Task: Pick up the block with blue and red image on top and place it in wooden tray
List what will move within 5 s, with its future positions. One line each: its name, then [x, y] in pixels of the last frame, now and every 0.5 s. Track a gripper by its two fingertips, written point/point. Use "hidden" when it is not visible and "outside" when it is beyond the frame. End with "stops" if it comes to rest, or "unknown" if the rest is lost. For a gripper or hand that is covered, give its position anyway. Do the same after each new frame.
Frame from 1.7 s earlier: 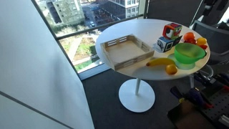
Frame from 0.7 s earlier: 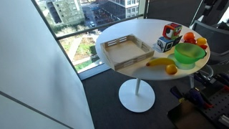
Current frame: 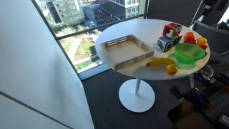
gripper: [219, 11]/[206, 16] [217, 10]/[203, 15] [209, 7]/[195, 12] [202, 4]/[189, 7] [194, 6]/[181, 9] [186, 11]/[174, 14] [185, 15]/[174, 18] [185, 15]/[174, 18] [183, 18]/[173, 22] [181, 21]/[170, 25] [179, 24]/[169, 28]

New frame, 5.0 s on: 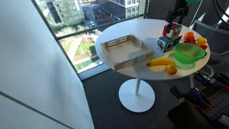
colorful block with red handle: [172, 31] [172, 31] [171, 32] [168, 29] [163, 28] [156, 31] [152, 35] [151, 36] [147, 39] [143, 41] [140, 46]
gripper: [179, 24]/[169, 28] [178, 28]/[169, 31] [175, 28]/[169, 31] [172, 26]/[167, 28] [166, 24]/[162, 27] [160, 28]/[155, 30] [155, 32]/[150, 35] [155, 33]/[150, 35] [152, 35]/[147, 37] [146, 37]/[141, 40] [143, 42]/[138, 44]

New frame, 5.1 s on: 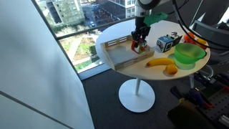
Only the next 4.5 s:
gripper: [143, 43]/[138, 45] [144, 43]/[135, 47] [144, 41]/[134, 45] [143, 35]/[133, 39] [147, 29]/[136, 33] [158, 25]/[146, 30] [168, 21]/[156, 27] [179, 17]/[165, 23] [182, 17]/[168, 22] [184, 17]/[169, 22]

